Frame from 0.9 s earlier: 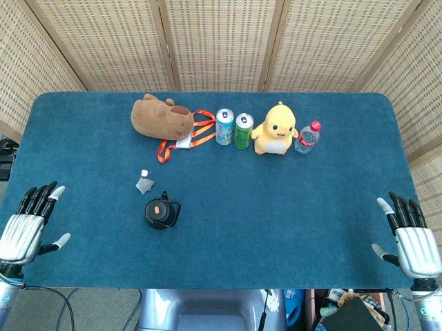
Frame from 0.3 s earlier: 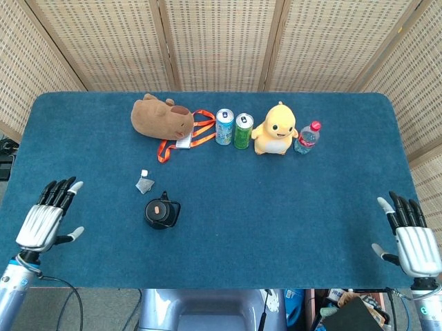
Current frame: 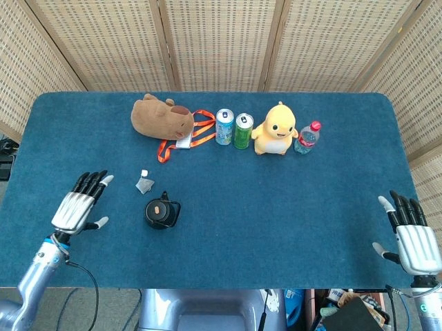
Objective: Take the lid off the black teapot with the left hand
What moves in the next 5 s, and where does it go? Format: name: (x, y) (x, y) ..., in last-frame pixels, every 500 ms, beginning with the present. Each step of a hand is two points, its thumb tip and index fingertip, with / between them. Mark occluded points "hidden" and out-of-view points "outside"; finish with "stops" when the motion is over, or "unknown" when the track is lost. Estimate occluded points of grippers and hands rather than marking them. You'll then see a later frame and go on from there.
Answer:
black teapot: (162, 212) (162, 212) (172, 213) (176, 215) stops
black teapot lid with tan knob: (157, 210) (157, 210) (168, 212) (172, 214) (172, 214) (172, 214) (172, 214) (172, 214) (171, 214) (158, 200) (134, 208)
left robot hand: (107, 219)/(112, 177) (137, 214)/(146, 173) (154, 220)/(167, 183) (163, 229)/(179, 191) (156, 224)/(170, 203) (164, 219)/(174, 205) (167, 217)/(175, 206) (168, 217)/(175, 208) (168, 215)/(173, 210) (155, 201)/(159, 196) (131, 210)/(135, 204)

